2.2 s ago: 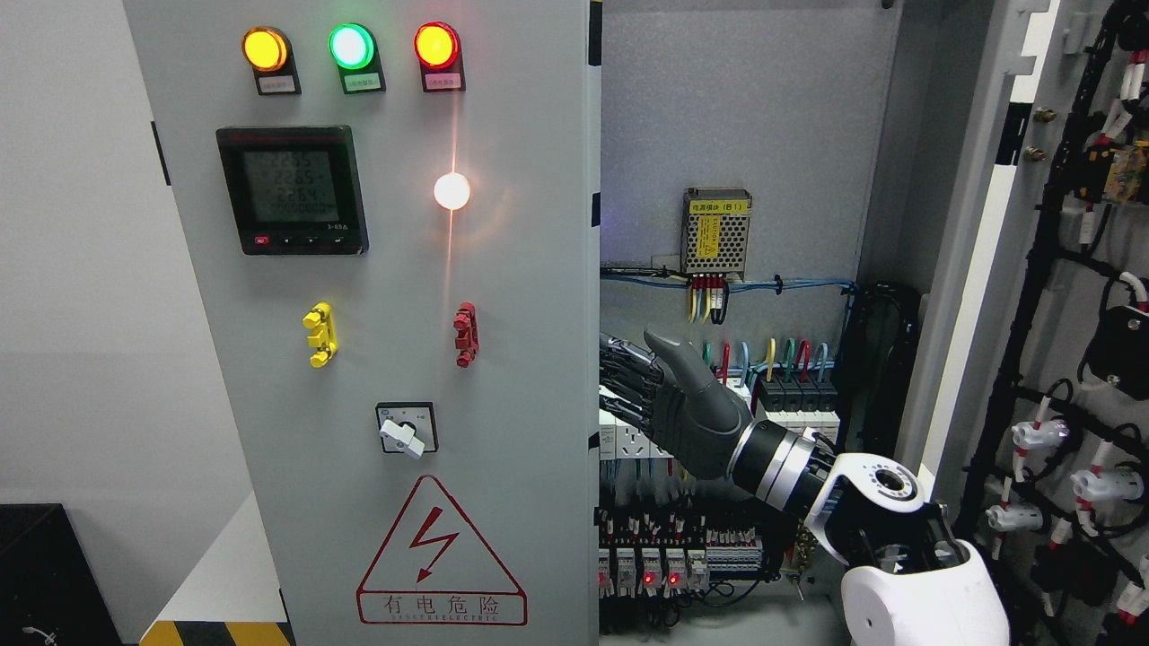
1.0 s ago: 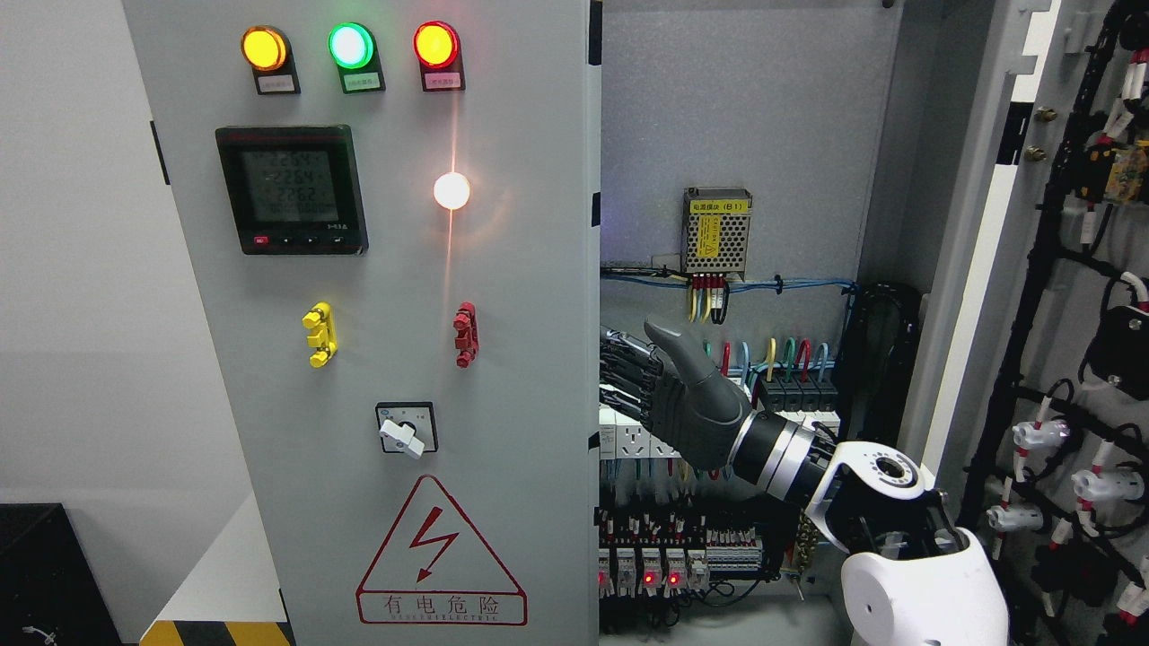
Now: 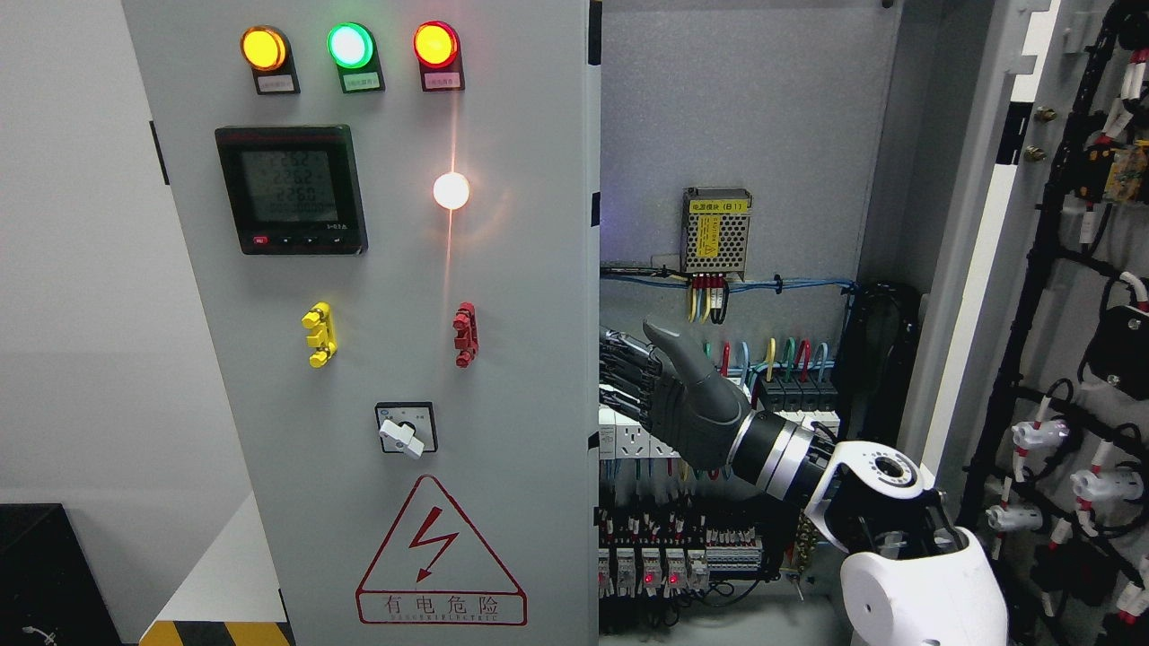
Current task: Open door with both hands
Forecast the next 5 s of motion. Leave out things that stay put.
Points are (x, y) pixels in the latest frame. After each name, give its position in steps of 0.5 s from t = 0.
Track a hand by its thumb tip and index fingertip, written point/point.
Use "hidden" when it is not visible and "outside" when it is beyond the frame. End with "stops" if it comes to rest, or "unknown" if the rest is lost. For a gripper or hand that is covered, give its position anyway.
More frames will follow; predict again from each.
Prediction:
grey cabinet door with meter and indicator lights: (395, 312) (382, 313) (345, 315) (262, 318) (160, 322) (128, 323) stops
right robot hand: (644, 321)/(571, 323) (637, 323)/(563, 327) (623, 336)/(547, 342) (626, 342)/(543, 349) (632, 352)/(540, 359) (607, 406)/(513, 412) (557, 502)/(460, 507) (507, 602)/(403, 611) outside outside outside

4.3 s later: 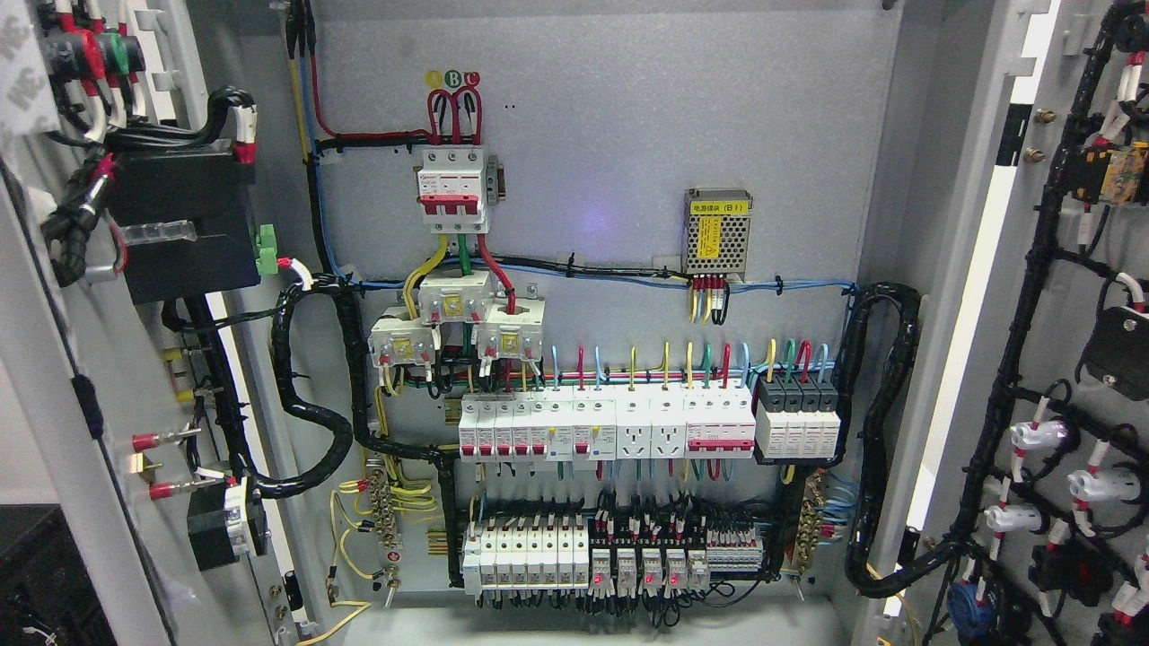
grey cabinet door with meter and indicator lights: (124, 323) (124, 323) (124, 323) (124, 323) (110, 329) (98, 334) (88, 339) stops

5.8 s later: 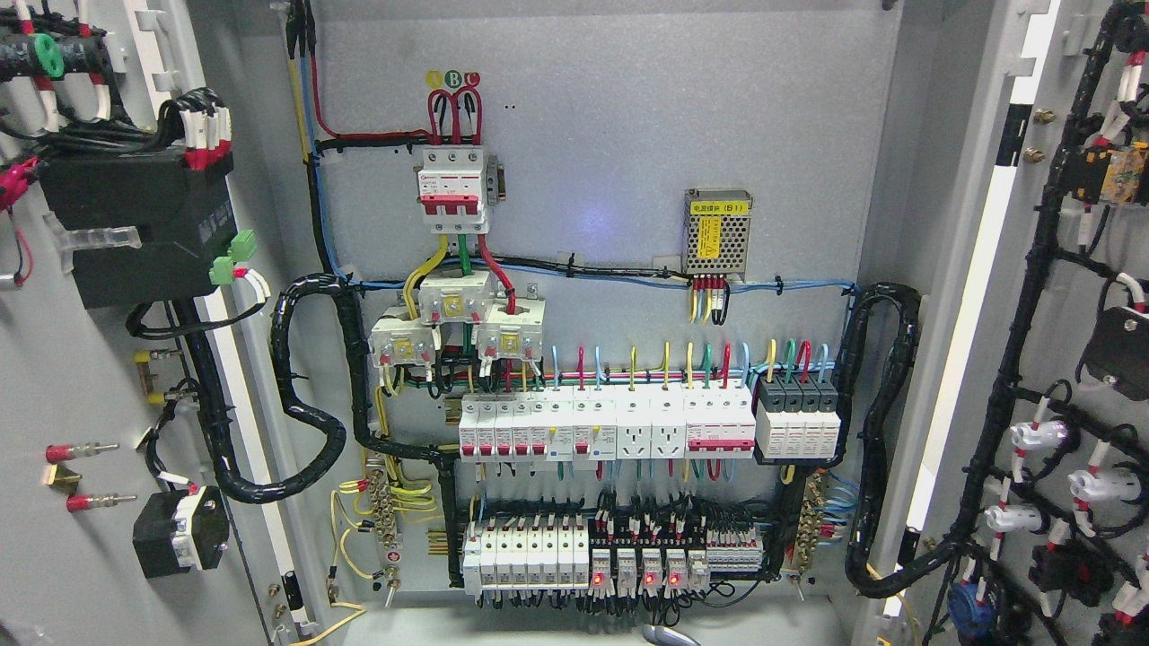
left robot hand: outside outside outside outside (391, 644)/(460, 630) (321, 644)/(385, 605) (254, 644)/(315, 598) (198, 644)/(257, 603) (162, 644)/(219, 610) (117, 644)/(175, 607) (63, 644)/(117, 601)
right robot hand: (711, 644)/(641, 628) (779, 644)/(713, 639) outside outside (1005, 644)/(937, 619) (1027, 644)/(962, 601) (1064, 631)/(1003, 583) (1100, 622)/(1037, 572) (1133, 621)/(1072, 572) (1147, 633)/(1106, 585) outside

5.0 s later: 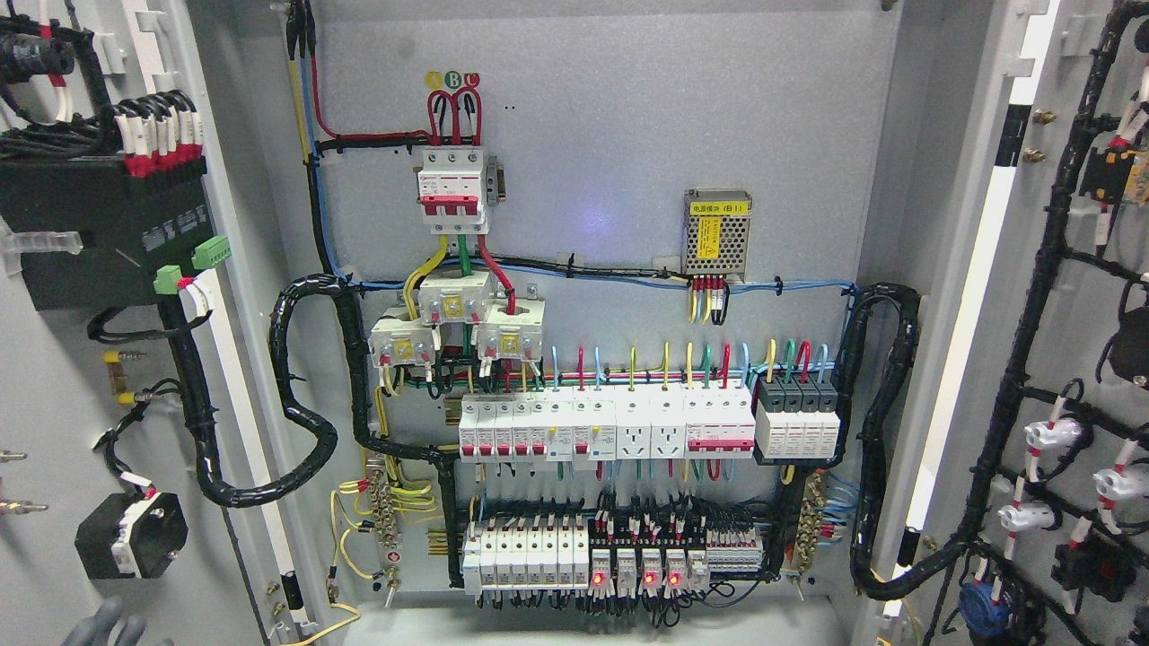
grey cabinet door with meter and indicator lights: (61, 346) (54, 347) (47, 348) (42, 347) stops
left robot hand: (63, 644)/(117, 601) (27, 627)/(76, 602) (0, 619)/(40, 599) (0, 619)/(4, 594) outside outside outside outside outside (36, 644)/(75, 603) outside

